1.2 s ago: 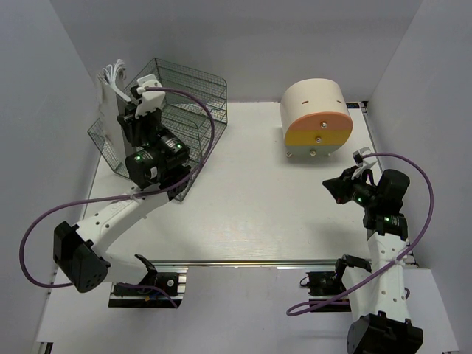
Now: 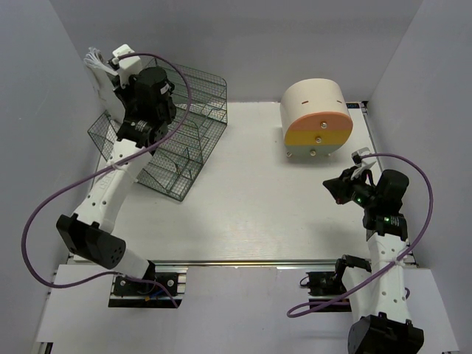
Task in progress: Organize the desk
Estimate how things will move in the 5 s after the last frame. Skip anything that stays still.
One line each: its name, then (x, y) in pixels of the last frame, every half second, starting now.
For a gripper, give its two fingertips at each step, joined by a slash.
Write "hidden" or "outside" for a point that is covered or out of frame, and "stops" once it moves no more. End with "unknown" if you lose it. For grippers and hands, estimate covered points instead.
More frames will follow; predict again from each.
grey paper booklet: (110, 92) (77, 110) (81, 111) (82, 95) (92, 97) (99, 109) (107, 121) (118, 130) (115, 125) (79, 110) (82, 109)
robot's left gripper: (116, 92)/(118, 91) (89, 100)/(91, 98) (100, 106)/(102, 105) (94, 85)/(95, 83) (102, 92)/(104, 90) (108, 109)/(109, 107) (113, 120)/(114, 119) (124, 129)/(125, 127) (120, 120)/(122, 118) (92, 106)/(94, 104) (93, 108)/(94, 107)

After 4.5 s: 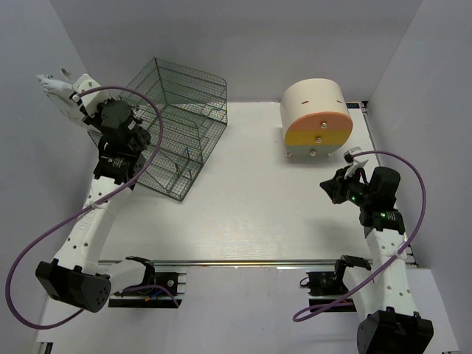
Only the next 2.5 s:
grey paper booklet: (79, 110) (82, 109) (99, 119) (115, 129) (123, 139) (141, 154)
robot's left gripper: (92, 106)/(94, 104) (93, 108)/(94, 107) (108, 119)/(110, 117) (119, 128)/(121, 127) (121, 138)/(132, 127) (116, 139)/(136, 120)

